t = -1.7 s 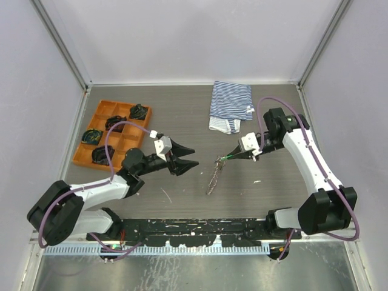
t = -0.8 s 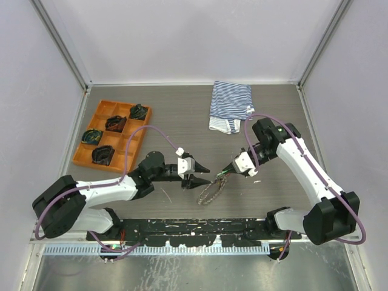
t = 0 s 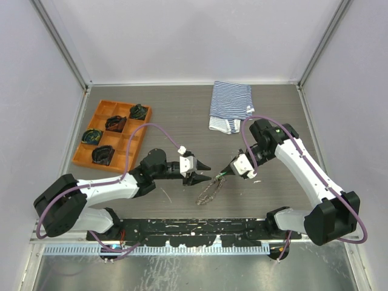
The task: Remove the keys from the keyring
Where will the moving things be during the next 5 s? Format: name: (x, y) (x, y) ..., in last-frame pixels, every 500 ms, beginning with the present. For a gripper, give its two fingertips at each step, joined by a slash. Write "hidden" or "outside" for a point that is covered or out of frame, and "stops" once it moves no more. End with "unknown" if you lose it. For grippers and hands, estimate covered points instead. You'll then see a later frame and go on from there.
keyring with keys and coloured tags: (211, 189) (213, 188) (214, 187) (214, 189) (215, 189) (215, 189) (215, 186) (216, 182) (217, 180) (218, 177) (221, 176)
robot's left gripper: (211, 170)/(212, 178) (211, 170)/(211, 178) (211, 170)/(211, 178) (213, 171)/(213, 177) (214, 172)/(214, 178) (214, 176)/(214, 177) (214, 177)/(214, 177) (212, 173)/(212, 174) (214, 168)/(214, 168) (207, 163)/(209, 168) (209, 156)/(214, 169)
robot's right gripper: (222, 174)/(221, 173) (221, 173)/(221, 172) (221, 172)/(221, 171) (221, 172)/(221, 171) (222, 172)/(221, 171) (222, 172)/(221, 171) (222, 171)/(221, 170) (222, 168)/(222, 167) (222, 161)/(221, 160) stops

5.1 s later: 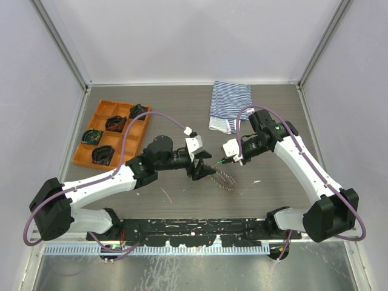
keyring with keys and coloured tags: (222, 176) (220, 178) (219, 179) (219, 179) (218, 180) (214, 180) (212, 179) (211, 181) (212, 181) (213, 181) (208, 177)
robot's left gripper: (211, 157)/(216, 170) (216, 156)/(219, 166) (218, 161)/(220, 166) (220, 161)/(221, 165) (220, 163)/(220, 164) (217, 163)/(217, 164) (217, 163)/(217, 164) (218, 162)/(219, 166) (219, 162)/(220, 166) (219, 163)/(219, 164) (215, 160)/(215, 160)
robot's right gripper: (222, 162)/(222, 161) (222, 163)/(222, 161) (222, 163)/(222, 161) (222, 163)/(221, 162) (222, 165)/(220, 160) (220, 163)/(219, 159) (218, 161)/(218, 161) (218, 162)/(218, 161) (218, 162)/(218, 162) (219, 164)/(218, 161) (226, 164)/(225, 150)

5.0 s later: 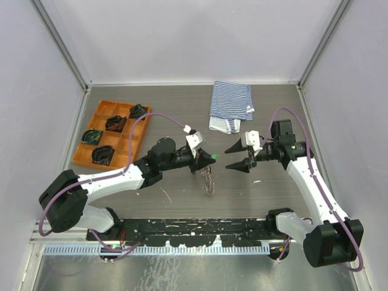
keyring with keys and coloured tags: (208, 176) (214, 172) (219, 174) (219, 171) (219, 167) (218, 168) (218, 169) (216, 169) (218, 170) (218, 168) (219, 167)
robot's left gripper: (215, 159)/(215, 160) (218, 152)/(218, 153) (222, 154)/(222, 155) (220, 149)/(221, 149) (222, 145)/(223, 145) stops
robot's right gripper: (226, 166)/(225, 152) (224, 163)/(223, 154) (223, 162)/(222, 153) (222, 160)/(221, 154) (220, 157)/(219, 152) (219, 158)/(218, 152) (219, 158)/(218, 153) (218, 156)/(218, 155) (218, 154)/(218, 154) stops

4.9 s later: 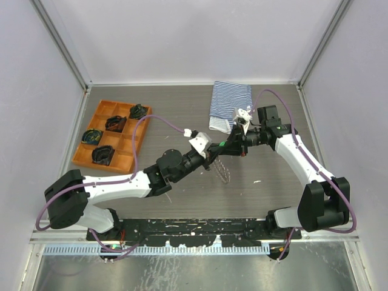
keyring with keys and coloured tags: (219, 167) (219, 166) (217, 165) (213, 163) (213, 162) (213, 166) (215, 172) (213, 173) (215, 175) (220, 180) (217, 182)
robot's left gripper: (224, 146)/(225, 146) (223, 144)/(223, 144) (219, 144)/(220, 144) (214, 141)/(214, 142) (210, 140)/(211, 140) (213, 142)/(213, 143) (216, 155)/(216, 156) (219, 158)/(219, 159) (220, 162)/(220, 163) stops
robot's right gripper: (216, 153)/(216, 152) (215, 151)/(215, 151) (214, 150)/(214, 150) (213, 149)/(213, 148) (212, 148)/(212, 147) (213, 150)/(214, 148) (220, 165)/(217, 150) (220, 166)/(218, 155) (219, 166)/(217, 158) (217, 168)/(215, 160) (216, 170)/(214, 164)

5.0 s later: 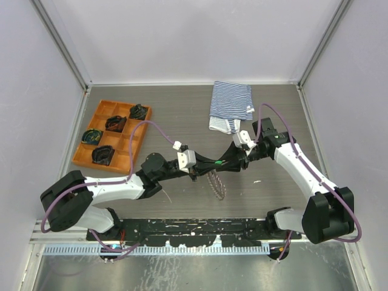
keyring with keys and coloured tags: (216, 182) (217, 181) (219, 181) (215, 177) (211, 170) (201, 171) (205, 176) (202, 177) (205, 175) (210, 174) (208, 171)
robot's left gripper: (221, 163)/(221, 164) (221, 163)/(222, 164) (220, 162)/(220, 162) (212, 158)/(213, 159) (207, 149)/(207, 150) (206, 149)/(207, 149) (211, 157)/(211, 158) (213, 155)/(213, 156) (214, 153)/(215, 154) stops
robot's right gripper: (216, 170)/(214, 164) (214, 169)/(213, 166) (215, 167)/(215, 167) (215, 161)/(215, 161) (213, 153)/(213, 153) (212, 156)/(212, 152) (218, 167)/(214, 154) (216, 169)/(214, 160) (214, 163)/(213, 156) (212, 163)/(211, 158) (211, 159)/(211, 157)

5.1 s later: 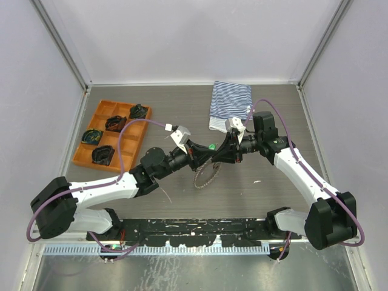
keyring with keys and coloured tags: (207, 170) (206, 170) (205, 169) (205, 169) (206, 166) (209, 163) (211, 160) (206, 162) (205, 164) stops
robot's left gripper: (215, 150)/(216, 151) (216, 150)/(217, 150) (209, 150)/(210, 150) (206, 148)/(207, 149) (206, 146)/(207, 146) (206, 145)/(207, 145) (206, 143)/(207, 144) (205, 143)/(206, 143) (207, 144)/(208, 145) (209, 145)/(210, 145) (211, 145)/(212, 145)
robot's right gripper: (211, 160)/(211, 157) (211, 159)/(211, 158) (211, 159)/(211, 159) (211, 155)/(211, 155) (210, 152)/(210, 152) (211, 148)/(211, 148) (212, 146)/(212, 146) (210, 149)/(210, 149) (213, 149)/(212, 142) (210, 159)/(210, 152) (207, 156)/(208, 151)

